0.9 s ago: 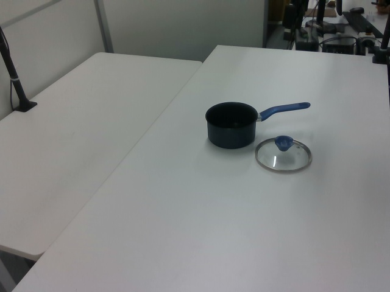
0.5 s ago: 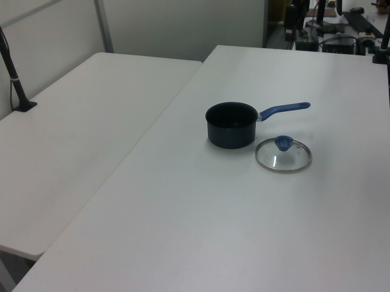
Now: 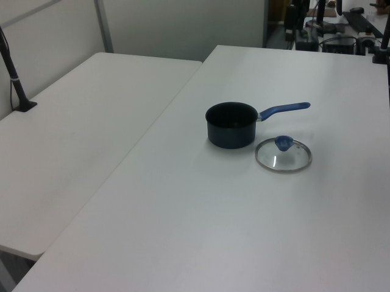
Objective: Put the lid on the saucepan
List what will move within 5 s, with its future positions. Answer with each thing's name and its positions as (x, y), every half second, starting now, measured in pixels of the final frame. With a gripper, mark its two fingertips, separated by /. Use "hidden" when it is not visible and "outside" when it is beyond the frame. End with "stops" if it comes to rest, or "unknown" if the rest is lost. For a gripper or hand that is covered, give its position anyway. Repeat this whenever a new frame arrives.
glass lid with blue knob: (283, 154) (283, 154) (283, 154) (283, 154) (283, 154) (283, 154) (283, 154) (284, 154) (288, 146) (283, 118) (262, 100)
gripper: (299, 30)/(289, 41) (309, 43)/(310, 54) (299, 90)/(299, 105) (285, 117)/(284, 133) (283, 137)/(283, 153) (283, 137)/(283, 154) (282, 135)/(282, 151) (284, 138)/(284, 153) (288, 135)/(288, 147) (287, 106)/(285, 118) (270, 78)/(263, 87)

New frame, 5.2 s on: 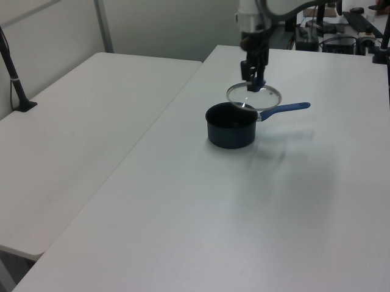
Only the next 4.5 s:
glass lid with blue knob: (254, 96) (242, 107) (236, 111) (234, 113) stops
gripper: (261, 82)/(253, 90) (248, 95)/(236, 102) (244, 103)/(229, 110) (240, 104)/(225, 109) (240, 101)/(222, 107) (242, 86)/(219, 92) (270, 54)/(247, 62) (296, 39)/(277, 50) (299, 33)/(289, 45) (299, 31)/(290, 42)

